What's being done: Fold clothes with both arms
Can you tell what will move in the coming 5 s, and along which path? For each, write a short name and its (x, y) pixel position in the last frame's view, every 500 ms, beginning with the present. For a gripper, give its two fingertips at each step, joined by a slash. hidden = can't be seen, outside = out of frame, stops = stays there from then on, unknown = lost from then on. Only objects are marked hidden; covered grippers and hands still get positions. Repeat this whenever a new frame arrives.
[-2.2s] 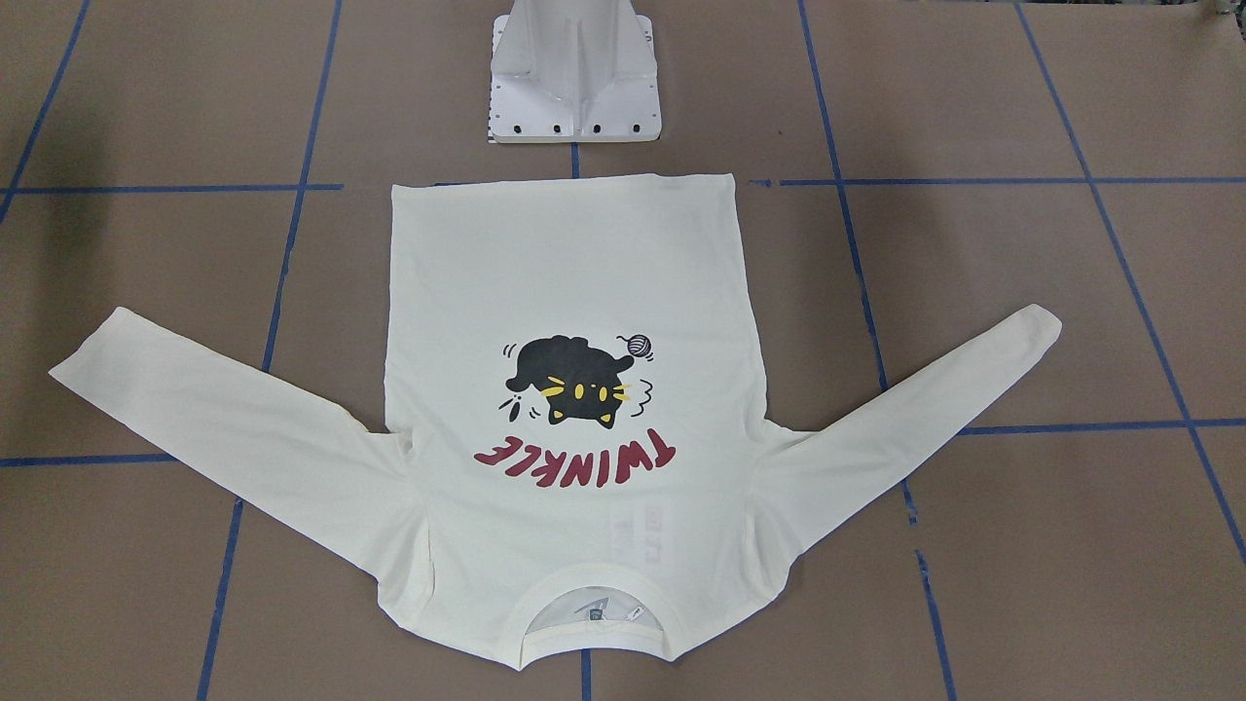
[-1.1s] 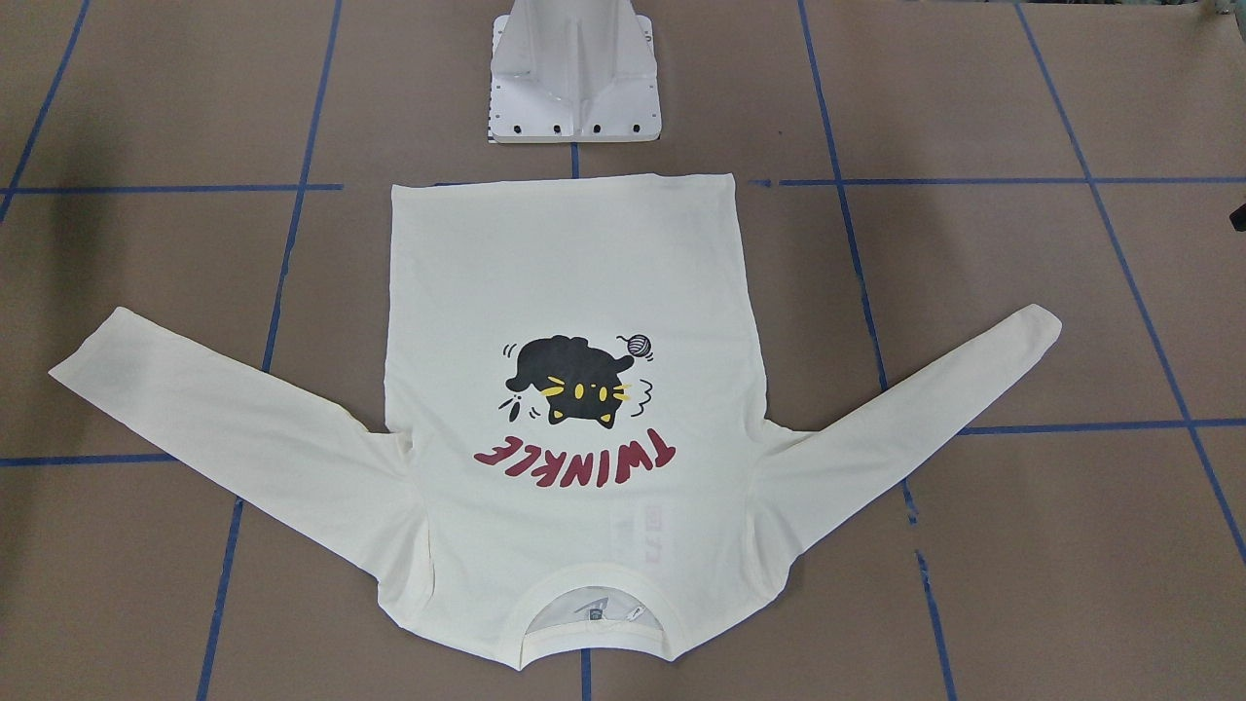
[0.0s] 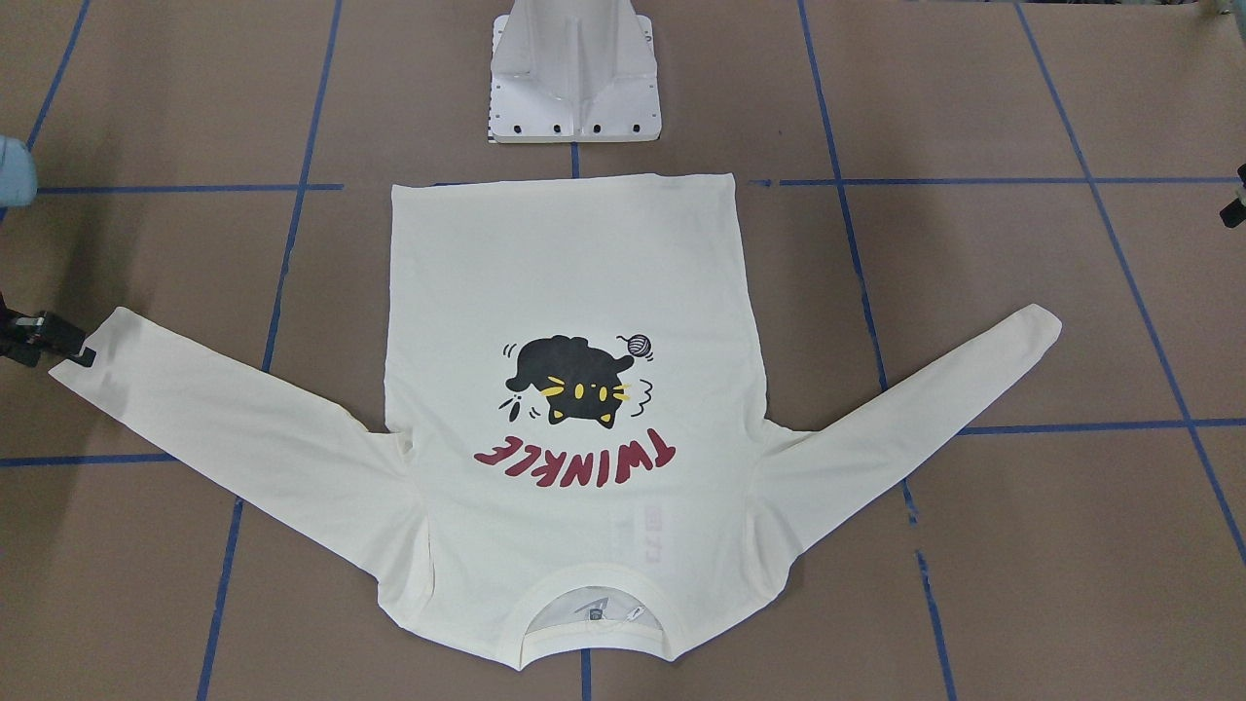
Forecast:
white long-sleeve shirt: (567, 428) (567, 428) (567, 428) (567, 428) (573, 430) (588, 431) (604, 432) stops
robot's left gripper: outside/(1228, 224) outside/(1229, 225) outside/(1229, 225) outside/(1228, 224) outside/(1227, 223) outside/(1225, 221) outside/(1226, 223) outside/(1215, 228) (1165, 284)/(1099, 267) (1126, 323)/(1069, 314) (1093, 333)/(1050, 328)
robot's right gripper: (92, 362)/(42, 362) (90, 368)/(41, 367) (83, 377)/(63, 376) (93, 376)/(92, 376) (200, 369)/(199, 369) (449, 342)/(447, 342) (672, 342)/(671, 342) (750, 368)/(748, 368) (795, 364)/(749, 363) (719, 383)/(642, 371) (578, 377)/(505, 369)

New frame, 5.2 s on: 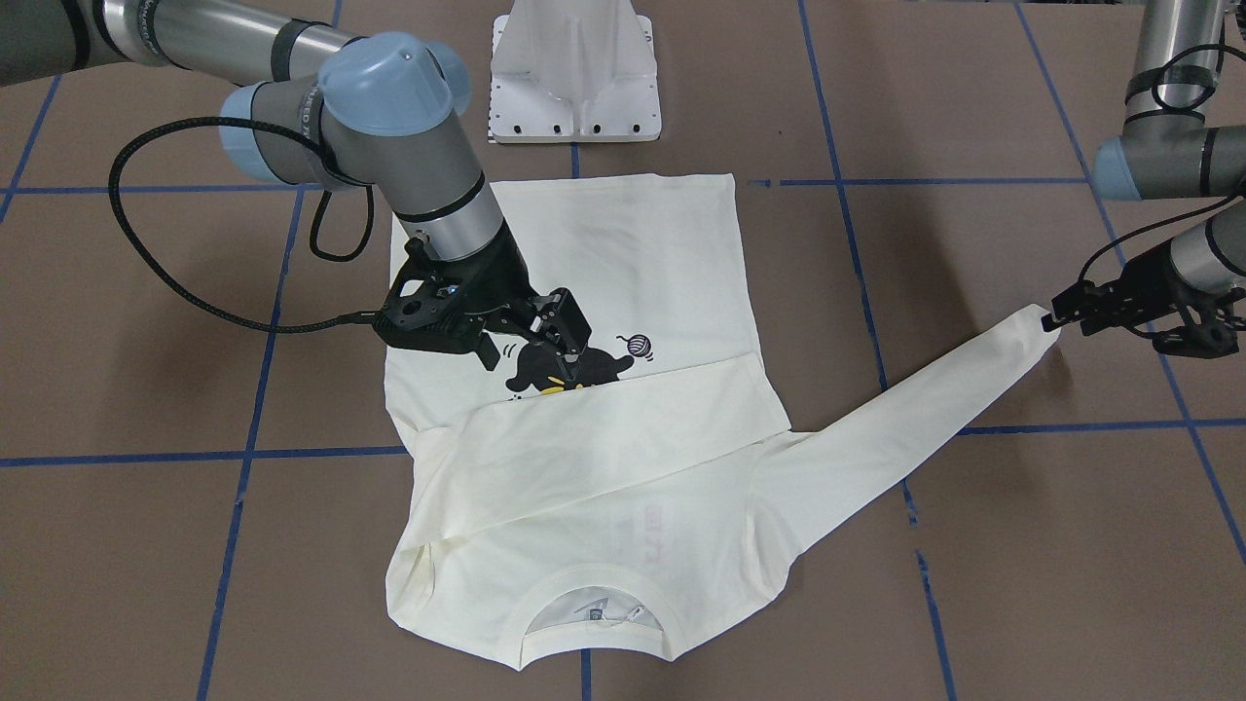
white long-sleeve shirt: (605, 430) (605, 430) (604, 430) (599, 430) (590, 428) (580, 427) stops
robot's left gripper: (1083, 332)/(1044, 327) (1066, 330)/(1036, 326) (1037, 329)/(1035, 329) (904, 323)/(902, 323) (582, 321)/(580, 321) (400, 361)/(398, 361) (407, 358)/(366, 359) (517, 300)/(455, 293) (670, 263)/(608, 246) (717, 258)/(656, 241) (723, 261)/(662, 247)
robot's right gripper: (571, 373)/(498, 366) (573, 368)/(500, 362) (578, 364)/(504, 358) (518, 365)/(446, 358) (277, 359)/(207, 356) (117, 326)/(49, 325) (101, 321)/(34, 319) (187, 300)/(123, 294) (377, 241)/(323, 227) (444, 200)/(400, 183) (447, 187)/(407, 169)

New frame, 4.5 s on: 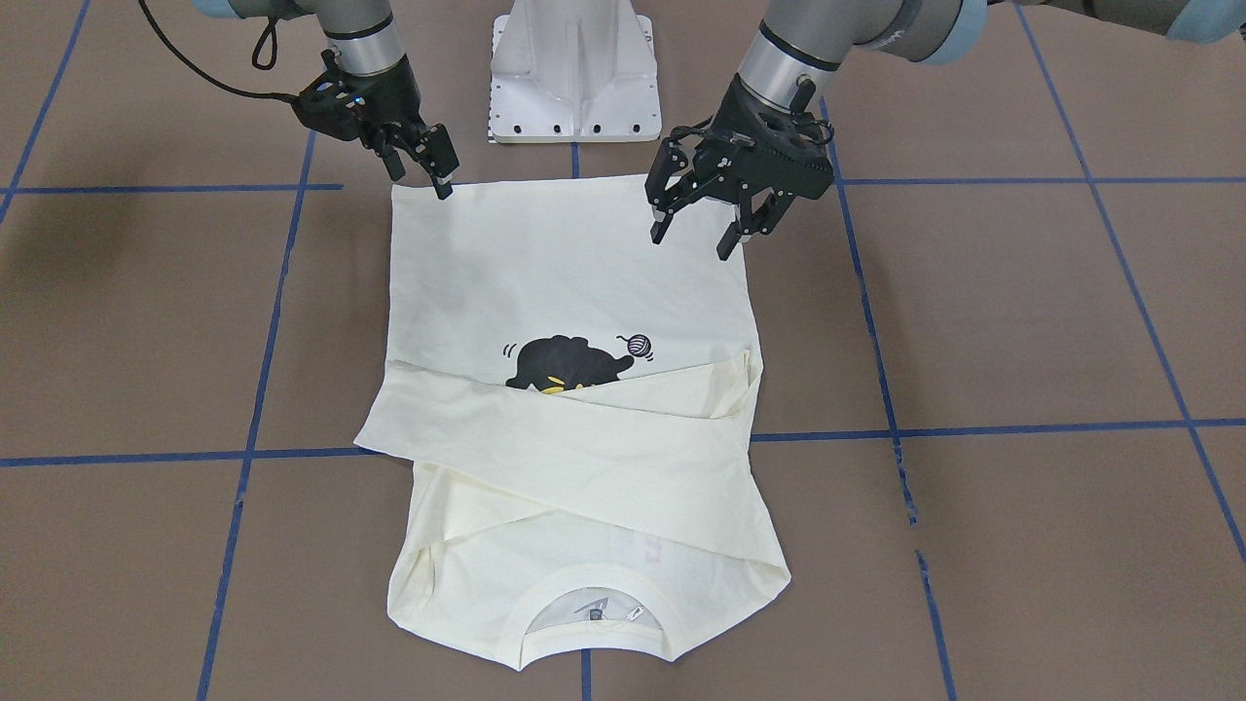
robot's left gripper: (718, 258)/(656, 242) (723, 262)/(662, 247) (725, 263)/(663, 249) (732, 264)/(671, 250) (739, 264)/(679, 252) (740, 264)/(679, 252) (742, 258)/(684, 251) (742, 201)/(695, 208) (740, 170)/(699, 183) (752, 176)/(716, 190) (744, 179)/(722, 188)
robot's right gripper: (446, 198)/(402, 181) (446, 187)/(406, 169) (427, 194)/(389, 175) (421, 195)/(386, 178) (414, 199)/(390, 187) (399, 200)/(393, 197) (402, 190)/(401, 190) (402, 169)/(401, 168) (400, 157)/(399, 156) stops

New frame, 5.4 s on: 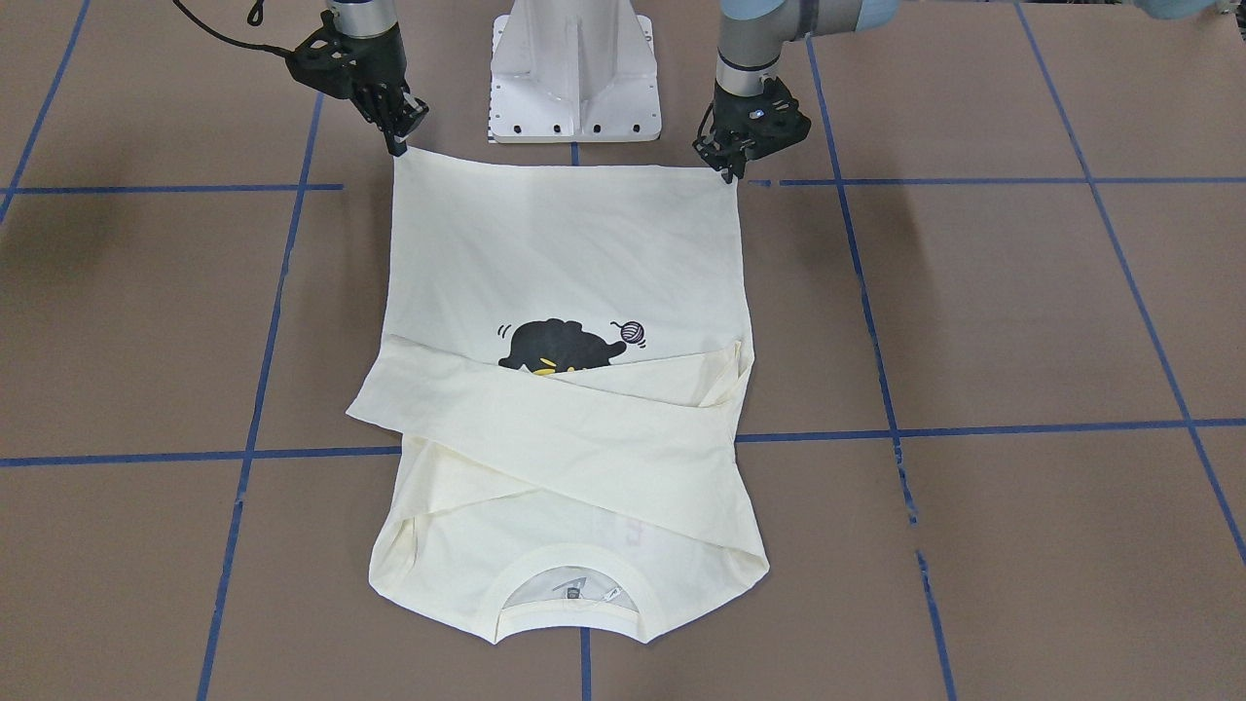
white long-sleeve shirt: (567, 405) (567, 405) (566, 404) (565, 400) (565, 391) (567, 366) (567, 383) (569, 414) (570, 427) (570, 439) (570, 442)
robot's left gripper: (737, 179)/(727, 183) (741, 175)/(721, 183) (739, 175)/(724, 181) (730, 174)/(730, 174) (721, 144)/(720, 144) (713, 97)/(712, 97) (725, 160)/(724, 160) (750, 294)/(749, 295) (766, 406)/(765, 406) (791, 450)/(790, 450) (795, 470)/(794, 470)
robot's right gripper: (400, 156)/(398, 156) (400, 156)/(398, 156) (400, 157)/(398, 156) (401, 156)/(400, 155) (405, 145)/(404, 145) (399, 124)/(398, 123) (390, 170)/(389, 170) (369, 280)/(367, 280) (369, 399)/(367, 398) (367, 477)/(365, 476) (361, 501)/(360, 500)

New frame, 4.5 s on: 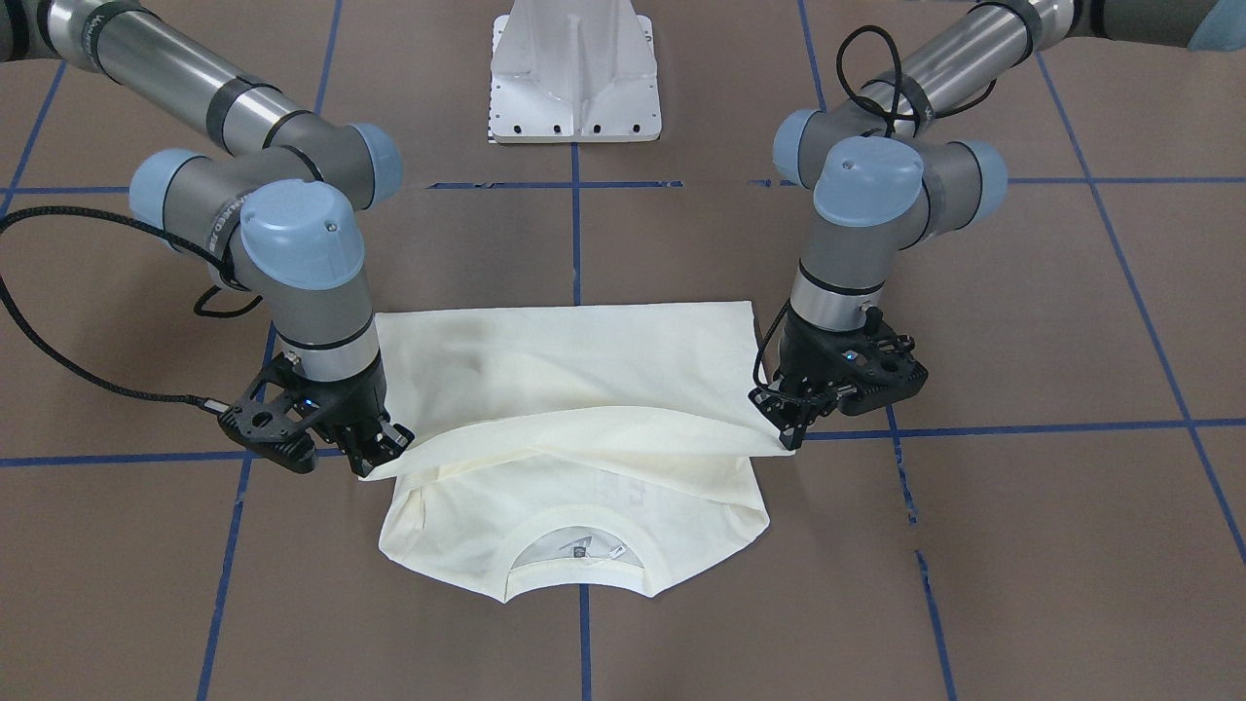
white long-sleeve shirt: (570, 440) (570, 442) (570, 444) (570, 446) (570, 446) (570, 446) (570, 446) (566, 441) (532, 403) (500, 345) (468, 287)
robot's left gripper: (791, 452)/(791, 452) (795, 471)/(794, 471) (805, 476)/(795, 480) (814, 473)/(778, 482) (819, 446)/(783, 453) (814, 442)/(778, 448) (815, 447)/(780, 453) (813, 447)/(778, 453) (812, 446)/(776, 452) (763, 406)/(727, 407) (687, 298)/(655, 298)
robot's right gripper: (366, 480)/(365, 479) (361, 502)/(359, 501) (360, 505)/(357, 504) (396, 504)/(349, 484) (392, 397)/(344, 375) (402, 360)/(359, 336) (405, 348)/(367, 325) (391, 328)/(387, 326) (387, 252)/(386, 251) (392, 93)/(390, 92) (407, 95)/(370, 85)

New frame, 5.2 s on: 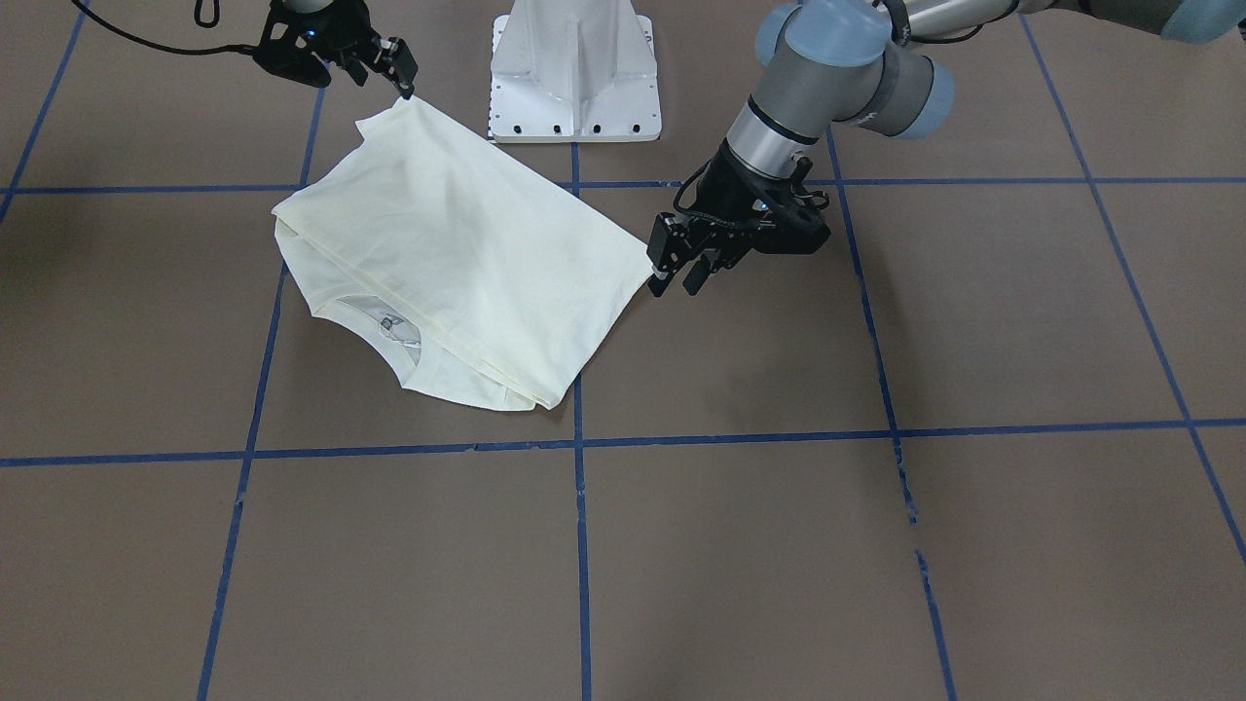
white long-sleeve shirt: (454, 261) (454, 261) (454, 261) (463, 272) (501, 318) (539, 364) (568, 399) stops
robot's left gripper: (682, 269)/(649, 274) (670, 248)/(638, 260) (662, 255)/(638, 265) (670, 271)/(670, 271) (707, 362)/(706, 362) (694, 533)/(692, 534) (709, 491)/(666, 506) (707, 452)/(666, 463) (705, 440)/(663, 450) stops
robot's right gripper: (403, 142)/(352, 124) (375, 234)/(326, 211) (367, 246)/(317, 224) (367, 250)/(317, 227) (376, 250)/(326, 228) (404, 249)/(353, 228) (470, 233)/(417, 218) (502, 237)/(455, 218) (509, 255)/(466, 235) (502, 256)/(462, 236) (497, 252)/(468, 237)

